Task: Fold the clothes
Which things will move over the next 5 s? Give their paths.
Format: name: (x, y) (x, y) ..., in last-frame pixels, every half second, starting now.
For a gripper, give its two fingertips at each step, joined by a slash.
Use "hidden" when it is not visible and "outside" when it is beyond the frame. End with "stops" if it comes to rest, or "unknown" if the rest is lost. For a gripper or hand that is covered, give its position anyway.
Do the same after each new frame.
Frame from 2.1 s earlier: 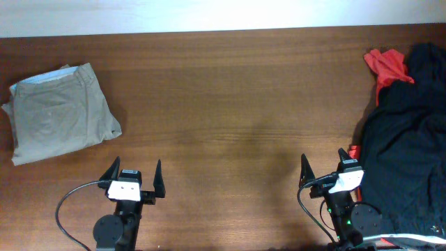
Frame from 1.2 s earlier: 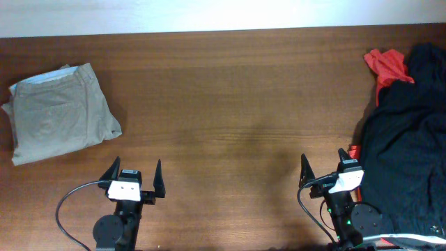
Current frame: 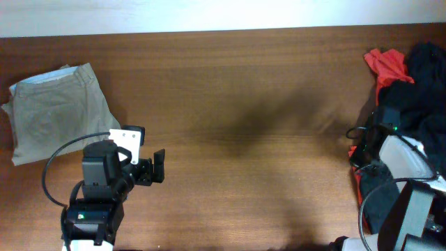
black shorts: (408, 167) (338, 158) (318, 143) (290, 136) (187, 112) (198, 114) (235, 122) (227, 120) (209, 114) stops
robot's left gripper: (126, 148)/(163, 152) (126, 148)/(163, 152) (203, 157)/(228, 160) (250, 174)/(250, 174) (146, 157)/(173, 143) (168, 183)/(186, 175) (192, 190)/(212, 183) (196, 186)/(196, 186) (133, 194)/(154, 169) (158, 191)/(172, 172) (153, 182)/(153, 182)
robot's right gripper: (369, 170)/(369, 170) (254, 110)/(260, 108) (341, 123)/(375, 138) (344, 127)/(378, 142) (336, 128)/(369, 141) (272, 113)/(286, 120) (332, 142)/(332, 142) (328, 146)/(328, 146) (306, 152)/(306, 152) (306, 152)/(307, 152) (329, 131)/(329, 131)

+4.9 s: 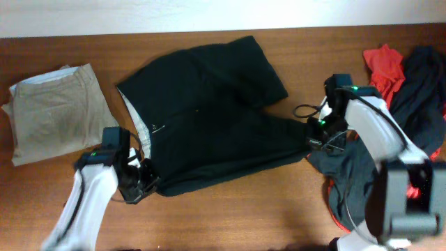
black shorts: (208, 116) (219, 116) (209, 116) (210, 129) (221, 147) (228, 151) (226, 148) (223, 146) (198, 145) (186, 149) (195, 153)
robot's left gripper: (160, 188)/(160, 188) (134, 163)/(134, 163) (101, 126)/(120, 103) (143, 149)/(155, 141) (137, 191)/(157, 183) (131, 155)/(152, 145) (119, 178)/(148, 158) (156, 181)/(156, 181) (129, 143)/(129, 143) (127, 129)/(127, 129) (161, 120)/(161, 120)
robot's right gripper: (311, 147)/(312, 147) (312, 76)/(312, 76) (255, 71)/(284, 69) (273, 110)/(288, 110) (312, 141)/(319, 142) (280, 102)/(281, 102) (270, 106)/(286, 108) (277, 124)/(294, 125) (209, 140)/(209, 140) (193, 156)/(195, 155) (258, 159)/(260, 158)

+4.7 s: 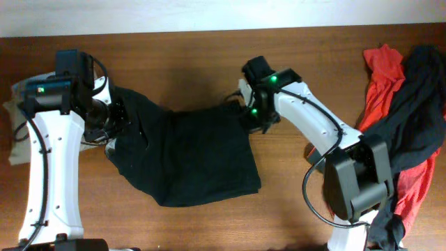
black shorts: (185, 151) (201, 154) (212, 155) (213, 155) (225, 157) (246, 163) (207, 142) (111, 102) (65, 102) (68, 107) (70, 110)
robot's left gripper: (129, 128)/(129, 128) (190, 127)/(190, 127) (214, 136)/(225, 135) (177, 99)/(197, 96) (179, 133)/(188, 134) (191, 109)/(219, 112) (227, 143)/(228, 143) (49, 88)/(49, 88) (5, 102)/(34, 93) (112, 86)/(149, 87) (78, 151)/(128, 151)
robot's right gripper: (246, 129)/(247, 129) (258, 159)/(259, 159) (258, 160)/(260, 159) (255, 141)/(266, 139) (274, 161)/(276, 161) (283, 113)/(304, 110) (284, 115)/(305, 112) (284, 116)/(306, 113) (284, 116)/(306, 113) (281, 100)/(311, 101) (336, 117)/(375, 124)

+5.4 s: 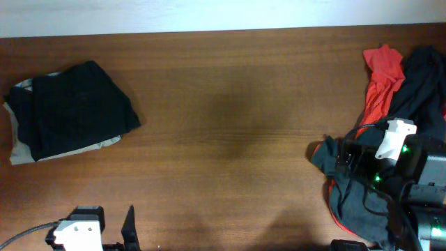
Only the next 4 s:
robot's left gripper: (81, 207)/(131, 206) (84, 212)/(133, 212) (84, 212)/(133, 212) (84, 212)/(133, 212) (84, 212)/(133, 211) (108, 158)/(149, 160) (112, 160)/(151, 160) stops
robot's right gripper: (340, 141)/(380, 148) (330, 146)/(370, 150) (322, 145)/(361, 143) (309, 155)/(346, 148) stops

